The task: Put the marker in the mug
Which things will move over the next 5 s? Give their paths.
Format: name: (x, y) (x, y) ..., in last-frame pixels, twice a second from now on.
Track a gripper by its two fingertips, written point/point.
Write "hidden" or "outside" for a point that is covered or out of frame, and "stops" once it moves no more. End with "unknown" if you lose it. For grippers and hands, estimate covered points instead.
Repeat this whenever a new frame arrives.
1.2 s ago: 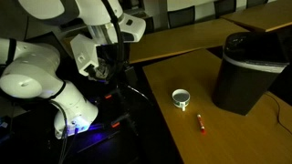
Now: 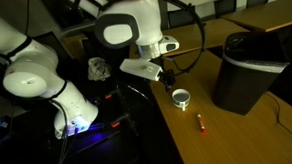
red and white marker: (201, 124) (201, 124) (201, 124) (201, 124) (201, 124) (201, 124) (201, 124) (201, 124) (200, 123) (201, 118) (194, 106)
gripper: (168, 90)/(151, 85) (191, 99)/(173, 95) (193, 100)/(175, 96) (194, 105)/(176, 101) (206, 111)/(189, 109) (209, 113)/(193, 113) (209, 117)/(195, 117) (207, 119)/(195, 120) (201, 120)/(198, 120) (202, 113)/(199, 113) (197, 100)/(195, 101)

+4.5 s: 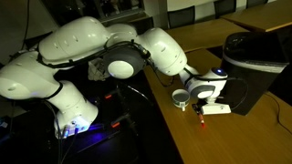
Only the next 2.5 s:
red and white marker: (201, 118) (194, 107) (187, 96) (181, 93) (179, 96) (180, 97)
gripper: (202, 114)/(199, 115) (198, 101)/(196, 101) (188, 90)/(185, 91) (180, 86)/(178, 86) (185, 89)/(177, 92) (189, 91)/(177, 92)

